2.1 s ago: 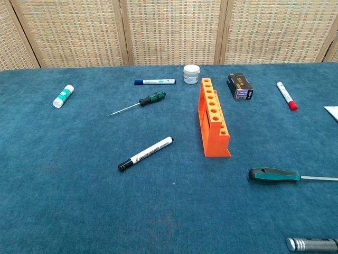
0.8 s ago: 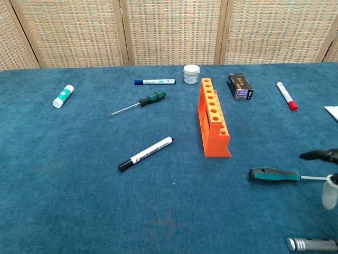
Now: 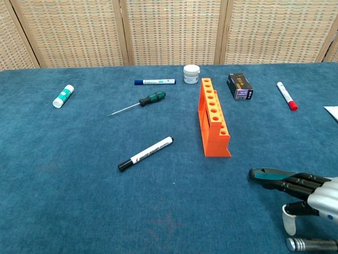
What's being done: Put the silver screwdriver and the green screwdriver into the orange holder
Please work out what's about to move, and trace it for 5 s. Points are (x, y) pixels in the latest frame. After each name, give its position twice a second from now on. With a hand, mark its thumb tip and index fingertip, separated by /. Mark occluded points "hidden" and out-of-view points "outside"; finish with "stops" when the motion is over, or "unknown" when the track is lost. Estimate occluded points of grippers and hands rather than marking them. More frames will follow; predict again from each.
silver screwdriver: (319, 245) (320, 244) (316, 237) (307, 187) (291, 116) (259, 47) (217, 54) (219, 57) (222, 62) (223, 69) (223, 84)
robot hand: (316, 253)/(292, 234) (315, 253)/(302, 238) (310, 248)/(302, 232) (303, 199)/(295, 181) (286, 124)/(280, 104) (252, 40)/(250, 26) (211, 46)/(213, 35) (213, 47)/(215, 39) (216, 53)/(218, 44) (217, 60)/(219, 50) (219, 75)/(220, 66)

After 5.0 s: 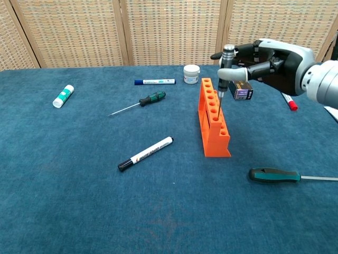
silver screwdriver: (223, 83) (223, 101) (222, 108) (222, 108) (221, 109) (220, 111) (216, 112) (220, 110) (220, 113) stops
robot hand: (219, 74)/(220, 65) (219, 92)/(221, 83) (219, 101)/(221, 92) (219, 101)/(220, 92) (216, 101)/(218, 93) (213, 104)/(215, 95) (215, 110)/(217, 95) (221, 105)/(216, 95) (234, 98)/(222, 78) (270, 105)/(249, 65) (304, 157)/(276, 111)

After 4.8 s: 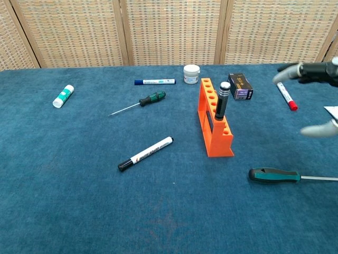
large green and black screwdriver: (288, 176) (288, 176) (288, 176) (288, 176) (286, 174) (278, 157) (276, 95) (267, 32) (219, 15) (204, 31) (209, 34)
robot hand: (302, 131)/(274, 82) (308, 197)/(279, 154) (289, 188)/(275, 161) (283, 187)/(273, 166) (276, 182)/(270, 166) (269, 165)/(265, 148) (270, 100)/(274, 74) (262, 29)/(269, 7) (215, 4)/(221, 0) (200, 23)/(208, 10) (204, 27)/(212, 13)

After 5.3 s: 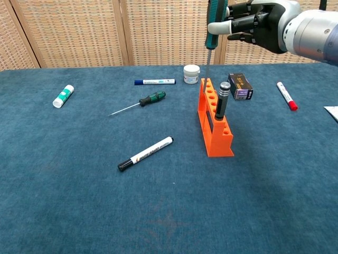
silver screwdriver: (220, 113) (220, 113) (220, 113) (220, 113) (220, 113) (220, 113) (220, 113) (220, 114) (221, 115) (223, 116) (227, 118)
large green and black screwdriver: (213, 34) (216, 40) (219, 40) (224, 39) (227, 43) (227, 50) (224, 63) (220, 75) (217, 82) (213, 89) (210, 94)
orange holder: (215, 120) (215, 120) (215, 120) (215, 120) (215, 120) (215, 120) (215, 120) (215, 120) (214, 121) (210, 123) (207, 125)
robot hand: (208, 28)/(217, 14) (212, 34)/(220, 20) (215, 33)/(223, 20) (220, 32)/(228, 19) (223, 36)/(231, 23) (224, 44)/(232, 32) (221, 57)/(229, 45) (218, 69)/(225, 58) (215, 78)/(222, 67) (210, 84)/(216, 74) (208, 92)/(208, 80)

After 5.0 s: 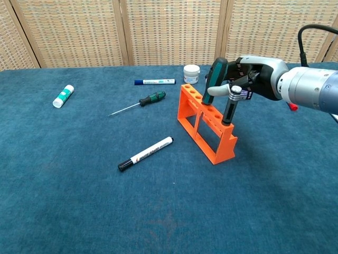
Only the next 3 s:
large green and black screwdriver: (210, 94) (212, 97) (210, 96) (205, 95) (201, 94) stops
robot hand: (208, 91)/(208, 79) (206, 98)/(206, 86) (198, 93)/(199, 81) (185, 91)/(187, 79) (178, 85)/(181, 73) (189, 72)/(190, 56) (250, 43)/(240, 0)

